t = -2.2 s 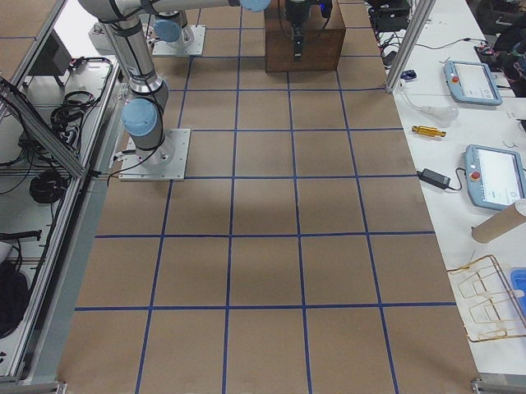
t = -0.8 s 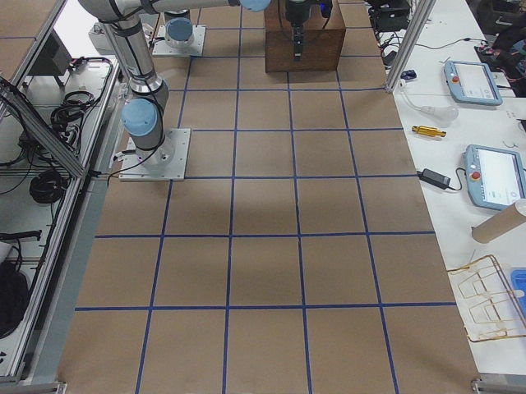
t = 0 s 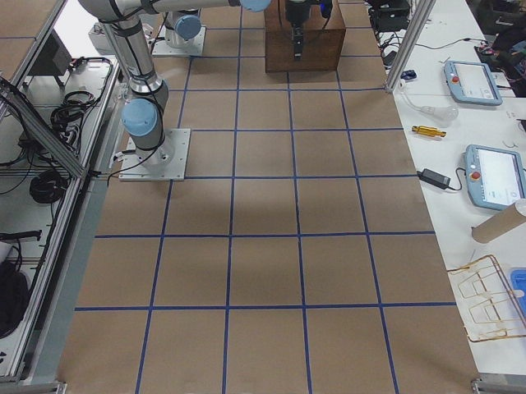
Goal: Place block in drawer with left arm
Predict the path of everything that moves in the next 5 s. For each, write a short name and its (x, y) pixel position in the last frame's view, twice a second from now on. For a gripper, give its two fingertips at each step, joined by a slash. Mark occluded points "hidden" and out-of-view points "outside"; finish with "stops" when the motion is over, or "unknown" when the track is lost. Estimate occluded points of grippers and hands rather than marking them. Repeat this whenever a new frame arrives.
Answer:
robot's left gripper: (262, 5)/(266, 6) (263, 15)/(266, 16) (263, 20)/(266, 22) (263, 23)/(266, 25) (263, 24)/(265, 26) (262, 25)/(264, 27) (262, 26)/(264, 28) (261, 26)/(264, 28) (261, 24)/(263, 27) (260, 21)/(262, 25) (260, 20)/(262, 24)

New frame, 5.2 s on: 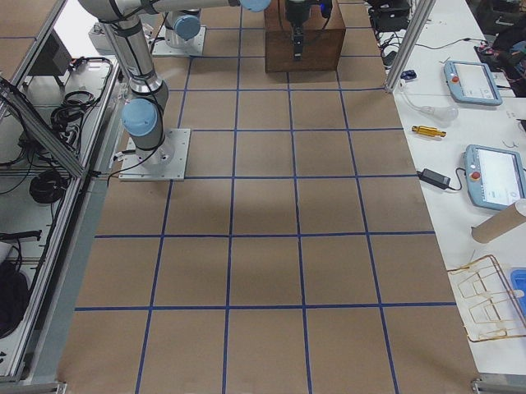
robot's left gripper: (260, 19)/(261, 22) (259, 17)/(261, 20) (257, 14)/(260, 17) (256, 12)/(259, 15) (256, 10)/(258, 14) (257, 8)/(260, 12) (259, 3)/(261, 7) outside outside outside (261, 5)/(248, 3)

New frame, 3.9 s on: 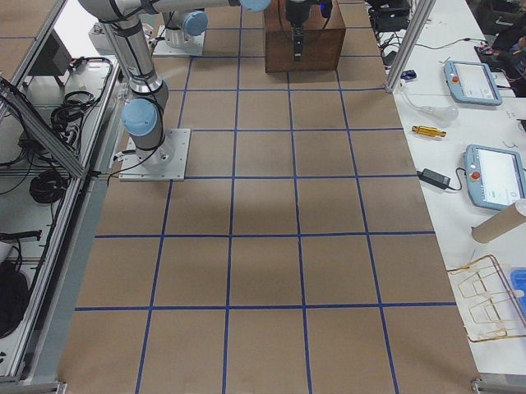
robot's left gripper: outside outside (262, 4)/(249, 2) (258, 6)/(245, 4) (255, 10)/(241, 7) (255, 12)/(242, 10) stops

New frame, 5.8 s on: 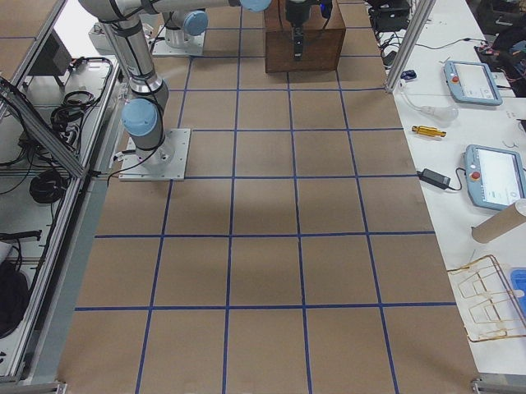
robot's left gripper: outside outside (273, 4)/(264, 1) (272, 12)/(263, 9) (270, 16)/(261, 13) (267, 19)/(259, 16) (267, 19)/(257, 17) (271, 18)/(256, 13) (278, 4)/(262, 3) outside outside/(264, 1)

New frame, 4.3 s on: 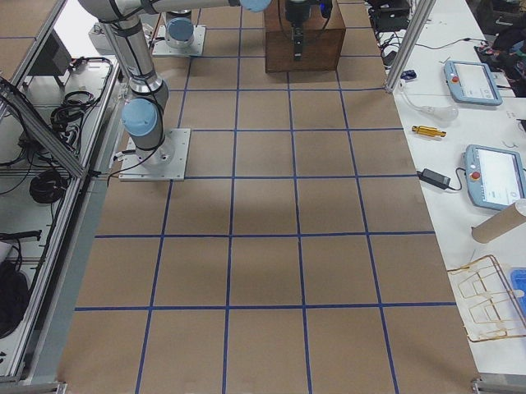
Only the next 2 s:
robot's left gripper: outside outside/(264, 1) outside/(262, 3) stops

